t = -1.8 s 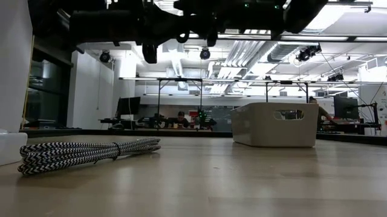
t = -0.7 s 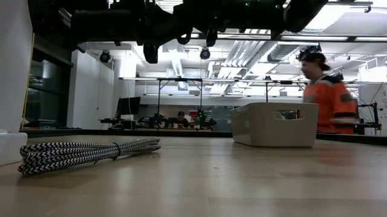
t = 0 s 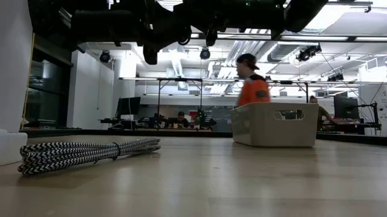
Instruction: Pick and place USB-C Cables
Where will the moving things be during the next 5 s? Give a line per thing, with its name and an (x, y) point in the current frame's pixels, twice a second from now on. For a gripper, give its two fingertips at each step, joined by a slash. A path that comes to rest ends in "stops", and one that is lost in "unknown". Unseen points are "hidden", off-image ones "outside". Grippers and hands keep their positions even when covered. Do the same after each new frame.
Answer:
black coiled cable: (184, 22) (186, 22) (193, 21) (228, 37) (257, 58) (260, 101) hidden hidden hidden hidden hidden
robot's left gripper: (193, 21)/(193, 13) (193, 26)/(194, 6) (191, 27)/(191, 6) (174, 27)/(175, 10) (168, 25)/(169, 8) stops
robot's right gripper: (175, 11)/(175, 13) (175, 12)/(175, 14) (183, 12)/(183, 14) (217, 40)/(217, 41) (245, 60)/(246, 61) (252, 119)/(253, 120) (255, 128)/(257, 129) (254, 128)/(257, 129) (255, 128)/(257, 129) (253, 127)/(259, 127) (257, 128)/(265, 129)

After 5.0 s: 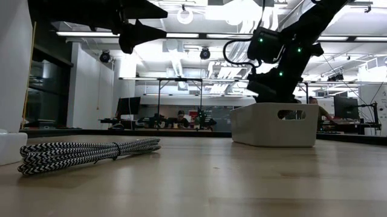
robot's left gripper: (168, 25)/(169, 7) (167, 26)/(169, 9) (168, 16)/outside (167, 11)/outside (167, 11)/outside (166, 15)/outside (168, 61)/(179, 50) (144, 99)/(155, 94) (135, 126)/(146, 121) (131, 139)/(142, 139) (130, 139)/(137, 141)
robot's right gripper: (257, 128)/(265, 129) (243, 68)/(249, 73) (230, 4)/(227, 13) (231, 12)/(230, 21) (250, 0)/(245, 12) outside/(245, 12) (248, 6)/(244, 17) stops

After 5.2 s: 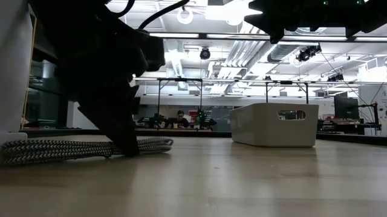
black-and-white braided cable: (85, 150) (150, 116) (183, 30) (154, 21) (142, 17) (151, 19) (162, 21) (165, 20) (167, 18) (171, 15) (176, 19)
robot's left gripper: (137, 137)/(139, 139) (181, 99)/(181, 99) (202, 6)/(202, 6) outside outside outside outside outside outside outside outside
robot's right gripper: (248, 7)/(244, 19) (248, 8)/(244, 19) (248, 13)/(244, 24) (248, 8)/(244, 20) (249, 8)/(244, 20) (235, 23)/(233, 34) (187, 18)/(185, 29) (172, 8)/(172, 22) outside/(170, 12) outside/(171, 15) (171, 3)/(171, 16)

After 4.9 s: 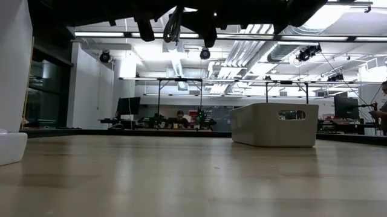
black-and-white braided cable: (176, 18) (175, 21) (183, 22) (241, 26) (260, 28) (267, 30) (267, 51) (264, 78) (262, 104) hidden hidden
robot's left gripper: outside outside outside outside (164, 5)/outside (162, 8)/outside (130, 6)/outside (130, 2)/outside stops
robot's right gripper: (171, 2)/(171, 17) (171, 13)/(171, 15) (174, 17)/(174, 18) (231, 27)/(231, 28) (259, 31)/(259, 32) (259, 33)/(259, 33) (259, 38)/(259, 39) (254, 63)/(255, 63) (256, 115)/(257, 115) (260, 128)/(263, 128) (256, 125)/(258, 125)

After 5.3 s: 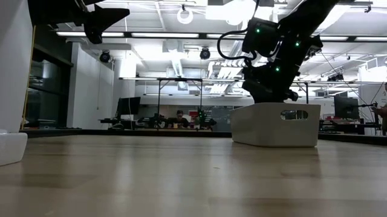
robot's right gripper: (255, 123)/(260, 123) (265, 113)/(273, 112) (254, 64)/(257, 66) (272, 24)/(270, 33) (274, 21)/(271, 30) (275, 17)/(271, 27) outside outside outside outside outside

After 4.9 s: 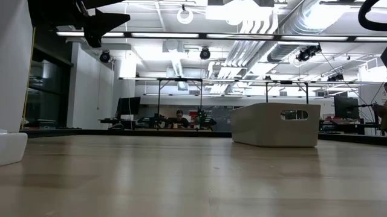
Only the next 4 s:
white cable with red tie: hidden hidden hidden hidden hidden (199, 36) (200, 46) (222, 38) (243, 29)
robot's right gripper: outside outside outside outside outside/(383, 121) (186, 21)/(185, 24) (193, 45)/(193, 46) (243, 20)/(242, 22) (242, 21)/(241, 22)

